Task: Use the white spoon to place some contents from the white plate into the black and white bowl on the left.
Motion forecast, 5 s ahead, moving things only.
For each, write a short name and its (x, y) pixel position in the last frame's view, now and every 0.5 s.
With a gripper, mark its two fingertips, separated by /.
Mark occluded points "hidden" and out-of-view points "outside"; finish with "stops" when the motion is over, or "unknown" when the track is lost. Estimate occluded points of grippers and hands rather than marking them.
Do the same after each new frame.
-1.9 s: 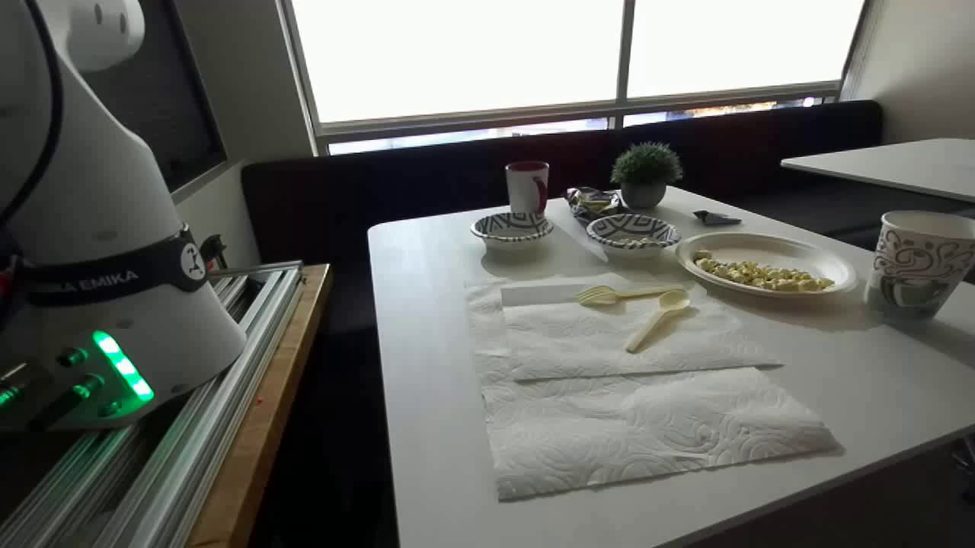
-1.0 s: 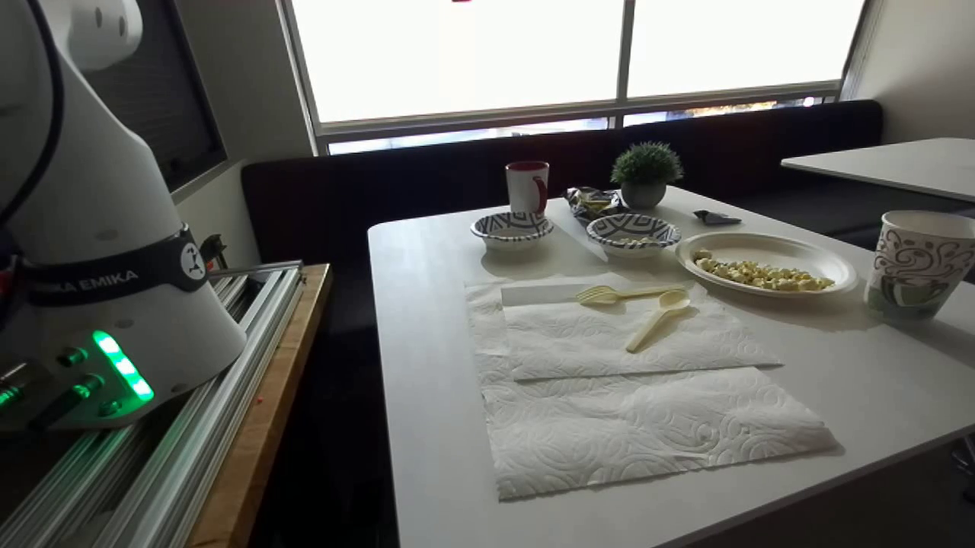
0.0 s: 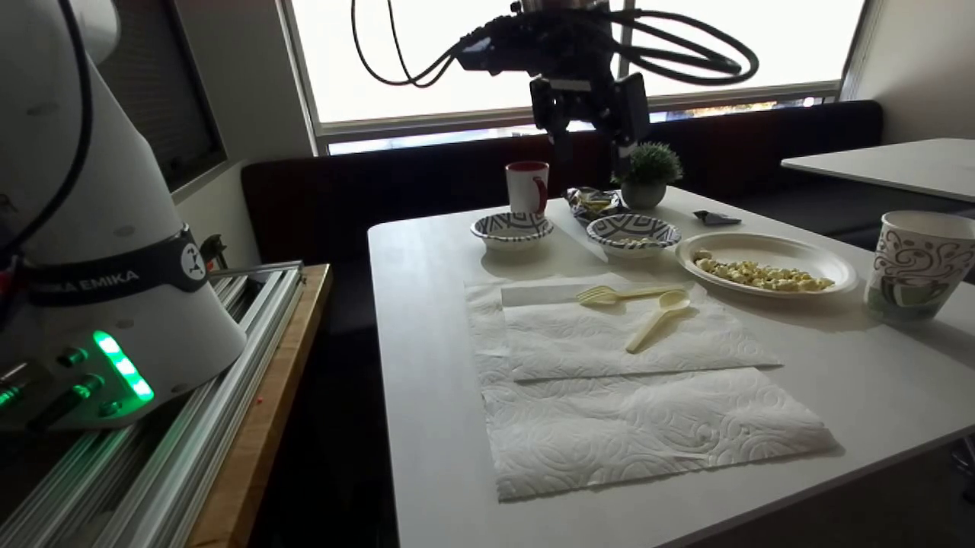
gripper: (622, 173)/(569, 161) (665, 221)/(606, 204) (675, 233)/(615, 217) (676, 241)/(612, 227) (694, 279)/(626, 260) (702, 301)/(636, 278) (695, 316)/(646, 297) (687, 322)/(645, 305) (675, 324)/(646, 312) (670, 320)/(653, 313) (661, 323)/(647, 317)

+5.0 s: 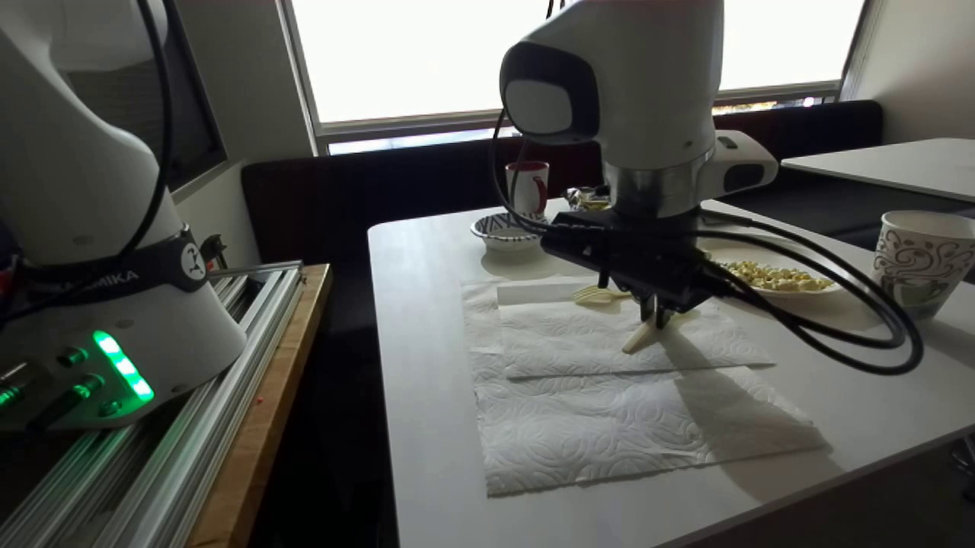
white plastic spoon: (658, 324) (644, 314) (632, 300) (637, 291) (641, 221) (652, 224) (662, 227) (666, 225) (674, 233) (691, 246) (706, 251)
gripper: (661, 323)/(647, 317) (656, 316)/(646, 311) (636, 305)/(625, 300) (641, 298)/(630, 293) (645, 228)/(634, 223) (651, 217)/(642, 212) (664, 230)/(657, 225) (668, 228)/(662, 223) (670, 227)/(666, 223) (692, 246)/(689, 242) (705, 251)/(703, 248)

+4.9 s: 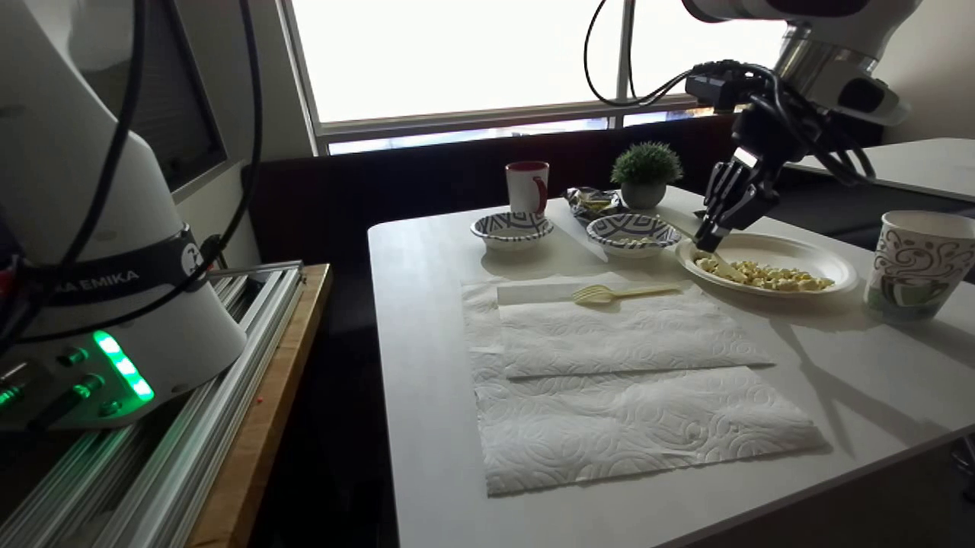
white plastic spoon: (705, 251) (714, 253) (727, 256) (730, 257) (726, 257) (719, 256) (724, 257) (729, 257) (740, 255) (749, 254) (760, 242)
gripper: (705, 251)/(702, 247) (715, 256)/(713, 252) (725, 257)/(722, 254) (729, 257)/(726, 254) (726, 255)/(722, 251) (716, 257)/(712, 253) (720, 259)/(716, 255) (724, 260)/(720, 256) (737, 258)/(733, 254) (746, 257)/(742, 253) (758, 245)/(754, 241)

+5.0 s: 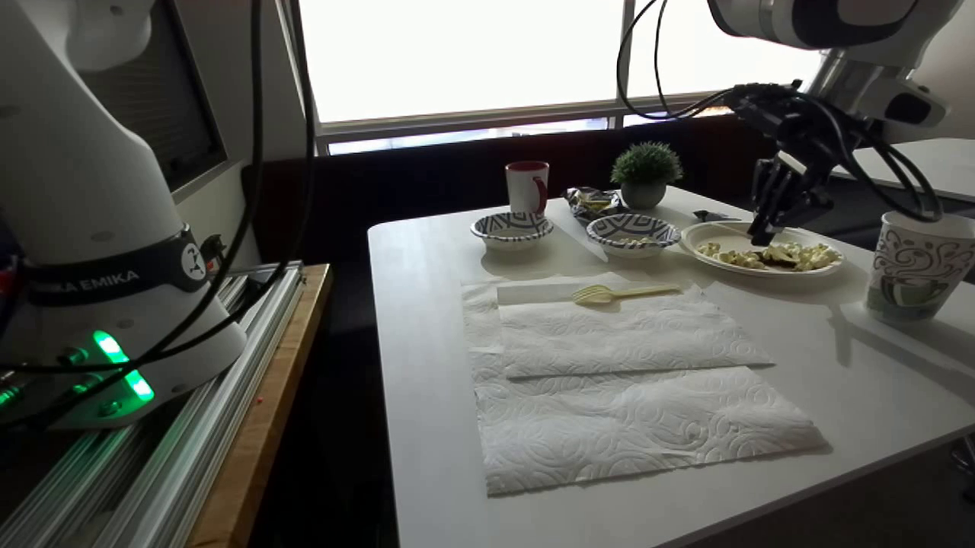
white plastic spoon: (760, 242) (749, 220) (742, 215) (752, 209) (755, 203) (729, 194) (652, 183) (605, 170) (564, 161) (556, 157) (556, 157)
gripper: (758, 245)/(754, 241) (745, 225)/(742, 220) (738, 219)/(735, 214) (758, 209)/(753, 205) (758, 206)/(753, 202) (728, 196)/(721, 193) (654, 184)/(646, 182) (610, 166)/(601, 166) (569, 162)/(561, 162) stops

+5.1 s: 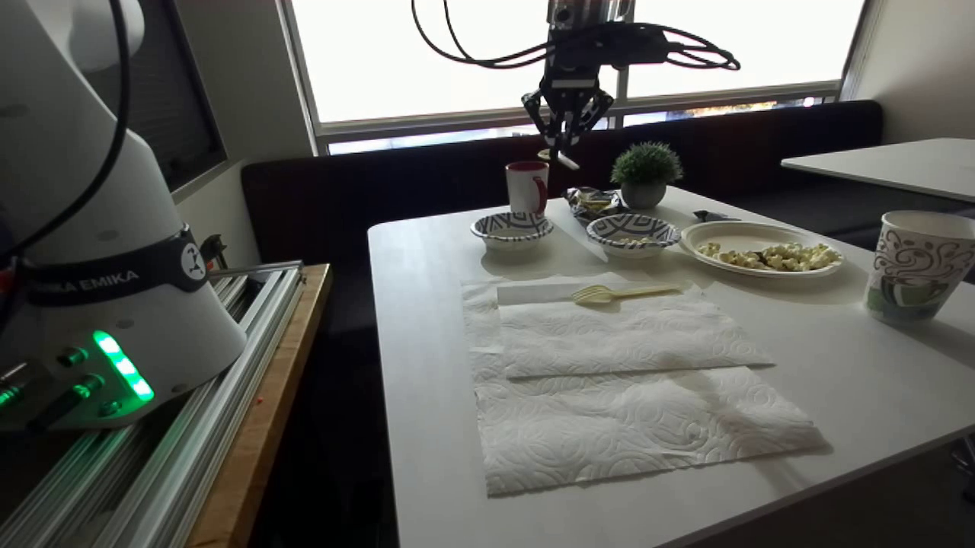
white plastic spoon: (556, 157) (537, 162) (519, 168) (503, 180) (490, 182) (487, 175) (485, 169) (482, 163) (481, 154) (479, 146) (479, 140)
black and white patterned bowl: (632, 236) (632, 236) (632, 236) (632, 236) (632, 236) (629, 235) (629, 231) (630, 227) (624, 227) (618, 227) (613, 227)
gripper: (563, 159)/(556, 159) (548, 161)/(540, 161) (525, 169)/(518, 168) (510, 187)/(504, 185) (495, 190)/(489, 186) (489, 181)/(484, 176) (488, 180)/(483, 174) (483, 170)/(480, 164) (489, 164)/(486, 158) (483, 155)/(480, 148) (477, 148)/(475, 141)

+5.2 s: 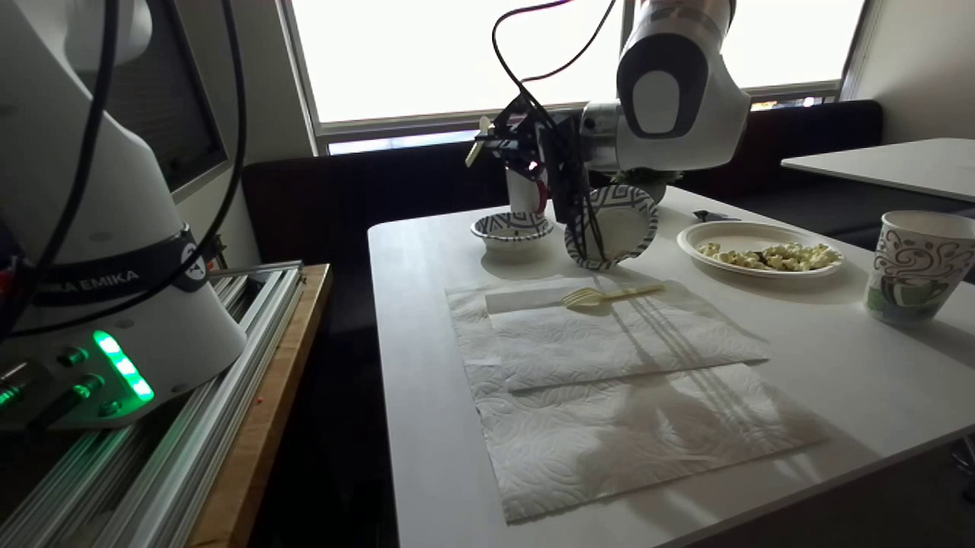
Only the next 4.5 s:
white plastic spoon: (480, 139) (488, 126) (479, 111) (470, 125) (491, 151) (544, 189) (614, 254) (648, 307) (647, 324) (647, 324)
black and white patterned bowl: (611, 227) (629, 239) stops
gripper: (479, 148)/(477, 141) (489, 135)/(485, 128) (479, 117)/(474, 111) (468, 138)/(462, 132) (472, 153)/(466, 147) (544, 185)/(538, 180) (611, 262)/(605, 256) (666, 313)/(651, 296) (727, 245)/(673, 218) (666, 170)/(605, 158)

